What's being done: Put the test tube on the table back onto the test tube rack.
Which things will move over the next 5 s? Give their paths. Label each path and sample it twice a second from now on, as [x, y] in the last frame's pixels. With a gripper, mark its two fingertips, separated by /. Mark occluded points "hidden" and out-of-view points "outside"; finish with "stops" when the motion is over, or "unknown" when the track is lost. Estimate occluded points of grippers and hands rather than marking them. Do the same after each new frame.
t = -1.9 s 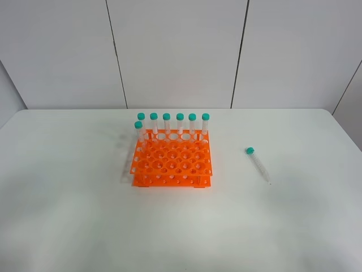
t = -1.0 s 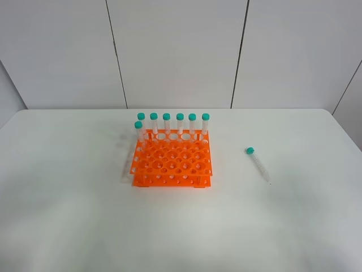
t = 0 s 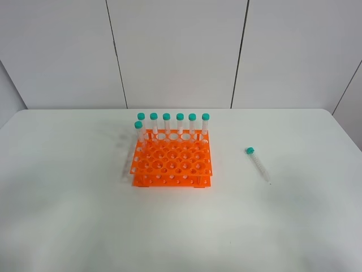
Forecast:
right gripper: outside outside [320, 133]/[352, 135] [284, 143]/[314, 142] [255, 160]/[281, 156] [250, 175]/[275, 172] [251, 177]/[276, 174] [253, 178]/[277, 175] stops

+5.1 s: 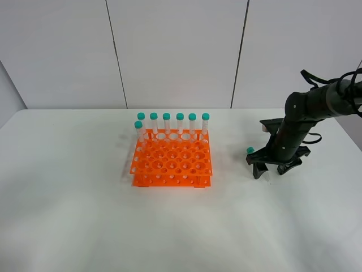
clear test tube with teal cap: [258, 164] [258, 164] [260, 163] [260, 162] [257, 148] [245, 110] [191, 85] [133, 82] [111, 105] [110, 126] [111, 132]
right gripper: [256, 178]/[280, 174] [255, 178]/[280, 174] [261, 176]/[273, 174] [263, 174]/[270, 173] [260, 160]/[267, 159] [248, 124]/[254, 122] [196, 101]/[202, 99] [140, 102]/[146, 99] [118, 124]/[124, 120] [119, 143]/[125, 138] [121, 148]/[127, 142]

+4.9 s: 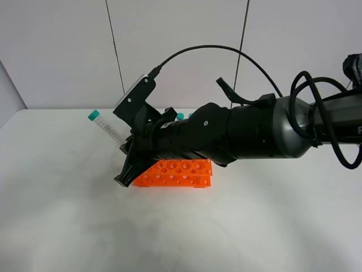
left gripper: outside outside outside outside [44, 133]/[11, 131] [87, 120]/[49, 113] [107, 113]/[71, 105] [115, 117]/[87, 109] [114, 119]/[90, 111] [109, 114]/[84, 106] [115, 121]/[91, 113]

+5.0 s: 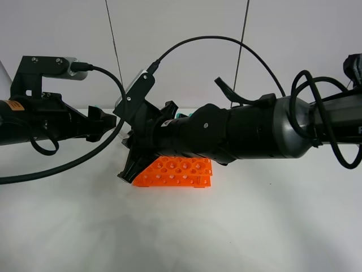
clear test tube with teal cap: [113, 128] [113, 126] [113, 126] [113, 126] [113, 125] [113, 125] [114, 121] [117, 116] [107, 117] [97, 120] [98, 117]
left gripper: [115, 121]/[91, 113] [112, 117]/[88, 109] [110, 112]/[86, 104] [108, 108]/[84, 101] [104, 108]/[83, 101] [100, 108]/[82, 102] [99, 107]/[82, 101] [98, 105]/[81, 99] [97, 104]/[80, 98] [94, 104]/[79, 98] [89, 104]/[79, 100]
right gripper: [122, 142]/[128, 137] [123, 141]/[128, 135] [123, 140]/[128, 134] [123, 140]/[128, 134] [123, 140]/[128, 134] [123, 140]/[128, 134] [124, 136]/[130, 130] [125, 131]/[131, 125] [116, 133]/[122, 127] [106, 135]/[112, 129] [106, 133]/[113, 126]

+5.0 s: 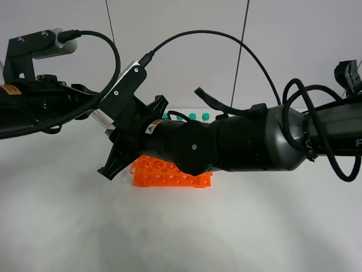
clear test tube with teal cap: [98, 117] [98, 118] [94, 121] [94, 123] [92, 120] [91, 120] [91, 121] [91, 121] [91, 121] [91, 122] [91, 124]
left gripper: [89, 104]/[79, 100] [87, 105]/[80, 101] [87, 105]/[80, 106] [87, 105]/[81, 107] [86, 105]/[80, 107] [86, 106]/[80, 108] [85, 107]/[79, 109] [85, 108]/[79, 109] [85, 108]/[79, 110] [85, 109]/[79, 110] [85, 111]/[79, 113]
right gripper: [106, 133]/[113, 126] [106, 133]/[113, 127] [100, 141]/[118, 124] [101, 144]/[122, 124] [127, 138]/[147, 120] [140, 134]/[155, 116] [146, 131]/[155, 112] [171, 126]/[179, 110] [199, 127]/[208, 112] [231, 124]/[242, 124] [252, 128]/[264, 134]

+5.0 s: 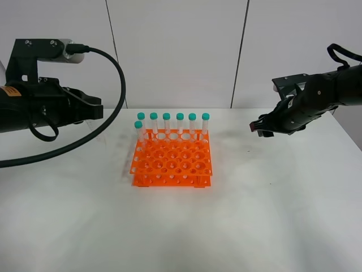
clear test tube with teal cap: [91, 124] [91, 125] [91, 126] [91, 126] [91, 126] [91, 127] [91, 128] stops
right gripper: [252, 128]/[264, 134] [279, 103]/[293, 107] [297, 87]/[313, 88] outside outside outside outside outside outside outside outside

